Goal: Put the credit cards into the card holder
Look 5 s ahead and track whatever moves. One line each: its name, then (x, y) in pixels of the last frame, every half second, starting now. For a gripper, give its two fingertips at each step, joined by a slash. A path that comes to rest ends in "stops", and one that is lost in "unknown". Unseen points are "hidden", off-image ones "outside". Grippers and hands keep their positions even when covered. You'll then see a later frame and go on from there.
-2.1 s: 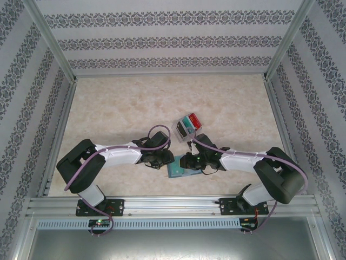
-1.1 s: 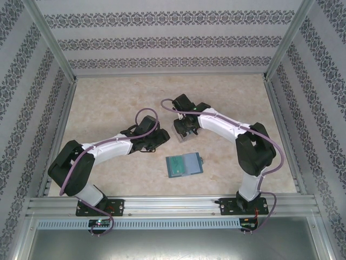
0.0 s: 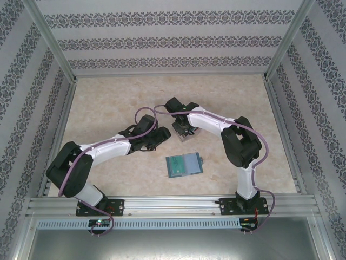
clear card rack with cards: (188, 127) (188, 127) (189, 126) (189, 126) (189, 126) (189, 126) (191, 125) (192, 125) stops
black credit card: (181, 130) (181, 130) (182, 129) (182, 129) (183, 129) (183, 128) (184, 128) (185, 127) stops
robot's right gripper: (183, 130)/(189, 126) (183, 129)/(189, 125) (185, 127)/(190, 124) (186, 126)/(189, 124) (185, 125)/(189, 122) (185, 128)/(190, 125) (188, 126)/(193, 123) (189, 124)/(192, 123) (191, 122)/(192, 121) (190, 121)/(195, 119) (190, 125)/(195, 123)

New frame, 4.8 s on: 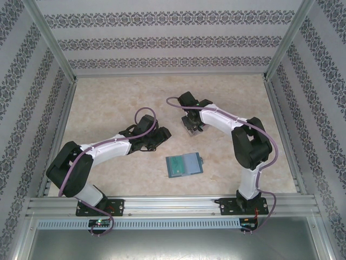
clear card rack with cards: (196, 122) (192, 125) (188, 128) (186, 129) (187, 128) (190, 128) (191, 127) (191, 127) (191, 126) stops
black credit card: (189, 125) (185, 127) (181, 129) (179, 130) (180, 129) (182, 129) (183, 128) stops
robot's right gripper: (191, 125)/(196, 123) (188, 126)/(193, 124) (179, 132)/(184, 129) (179, 130)/(186, 127) (182, 127)/(188, 124) (185, 127)/(188, 126) (188, 125)/(191, 124) (186, 128)/(191, 125) (187, 128)/(192, 125) (189, 127)/(194, 125) (192, 126)/(195, 124)

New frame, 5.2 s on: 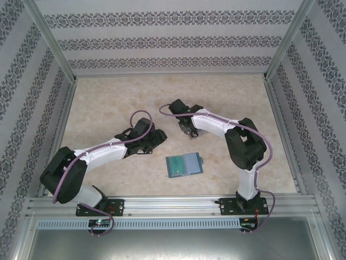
clear card rack with cards: (194, 124) (194, 122) (199, 123) stops
black credit card: (185, 127) (186, 126) (190, 122) (189, 122) (184, 124) (184, 125) (181, 135) (179, 151) (180, 161) stops
robot's left gripper: (156, 144)/(164, 138) (156, 145)/(165, 139) (157, 144)/(165, 138) (170, 134)/(177, 128) (179, 126)/(182, 123) (179, 124)/(180, 124) (176, 132)/(176, 132) (175, 153)/(175, 152) (179, 161)/(179, 161) (177, 162)/(177, 162) (177, 164)/(177, 164)
robot's right gripper: (193, 126)/(196, 124) (194, 124)/(194, 124) (194, 119)/(194, 119) (192, 124)/(192, 124) (190, 126)/(190, 126) (191, 126)/(191, 127) (194, 134)/(197, 137) (191, 155)/(194, 156) (197, 159)/(200, 161) stops

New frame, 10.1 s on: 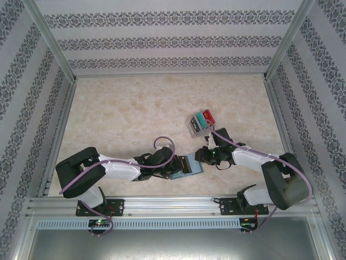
blue card holder wallet: (185, 166) (185, 166) (185, 166) (185, 166) (185, 166) (185, 166) (184, 166) (186, 165) (190, 164) stops
robot's left gripper: (182, 166)/(182, 166) (185, 167)/(187, 166) (182, 167)/(184, 166) (186, 166)/(188, 166) (172, 161)/(180, 158) (164, 165)/(172, 162) (165, 165)/(172, 162) (166, 164)/(172, 161) (176, 155)/(181, 153) (186, 156)/(191, 153) (187, 155)/(192, 153)
robot's right gripper: (195, 159)/(199, 160) (195, 159)/(199, 160) (195, 159)/(199, 160) (195, 159)/(199, 160) (196, 159)/(201, 160) (194, 159)/(199, 160) (195, 159)/(199, 160) (195, 159)/(199, 160) (195, 159)/(199, 160) (203, 151)/(208, 153) (206, 157)/(213, 159)

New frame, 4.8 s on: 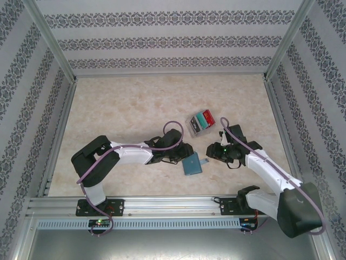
robot's left gripper: (187, 155)/(192, 153) (187, 155)/(192, 153) (187, 155)/(192, 153) (187, 155)/(192, 153) (187, 156)/(192, 153) (187, 156)/(192, 153) (187, 156)/(192, 153) (187, 156)/(192, 153) (185, 151)/(193, 149) (179, 158)/(186, 157) (182, 162)/(188, 161)
robot's right gripper: (208, 153)/(214, 156) (203, 158)/(211, 158) (209, 158)/(213, 158) (210, 158)/(213, 157) (204, 157)/(208, 157) (208, 157)/(209, 157) (208, 158)/(210, 158) (209, 158)/(209, 158) (204, 157)/(204, 157) (203, 157)/(203, 157) (201, 157)/(201, 157)

